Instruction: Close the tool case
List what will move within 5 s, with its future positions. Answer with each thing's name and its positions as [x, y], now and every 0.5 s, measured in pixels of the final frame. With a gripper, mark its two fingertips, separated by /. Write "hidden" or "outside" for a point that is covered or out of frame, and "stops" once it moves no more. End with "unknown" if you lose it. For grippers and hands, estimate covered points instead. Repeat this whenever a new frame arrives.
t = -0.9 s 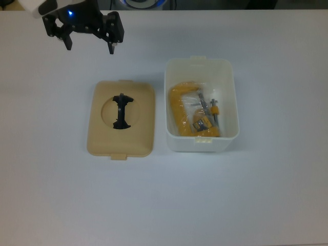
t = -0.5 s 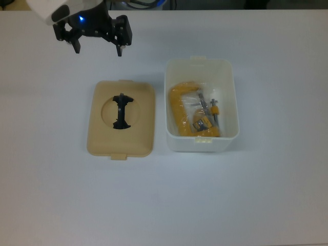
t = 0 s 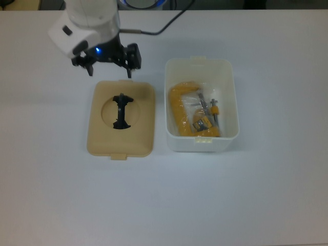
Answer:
tan lid with black handle: [121, 119] [121, 119] [121, 119] [121, 119] [119, 121] [99, 106] [94, 76] [123, 65] [157, 70] [180, 76] [190, 84]
gripper: [94, 74]/[129, 76] [102, 101]/[134, 104] [103, 103]/[132, 106] [115, 106]/[130, 107] [120, 107]/[124, 107] [101, 97]/[105, 97] [86, 40]/[90, 41] [121, 39]/[125, 40] [155, 45]/[160, 45] [182, 53]/[186, 53] [192, 65]/[196, 65]

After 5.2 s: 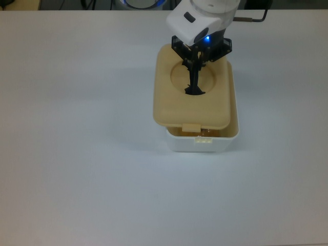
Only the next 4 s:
tan lid with black handle: [192, 87] [198, 97] [202, 98] stops
gripper: [194, 68]/[198, 68] [199, 81]/[203, 81] [205, 83]/[211, 83] [196, 81]/[222, 82] [178, 52]/[214, 55] [139, 50]/[176, 55] [103, 49]/[140, 55] [84, 39]/[123, 47] [84, 39]/[122, 47]

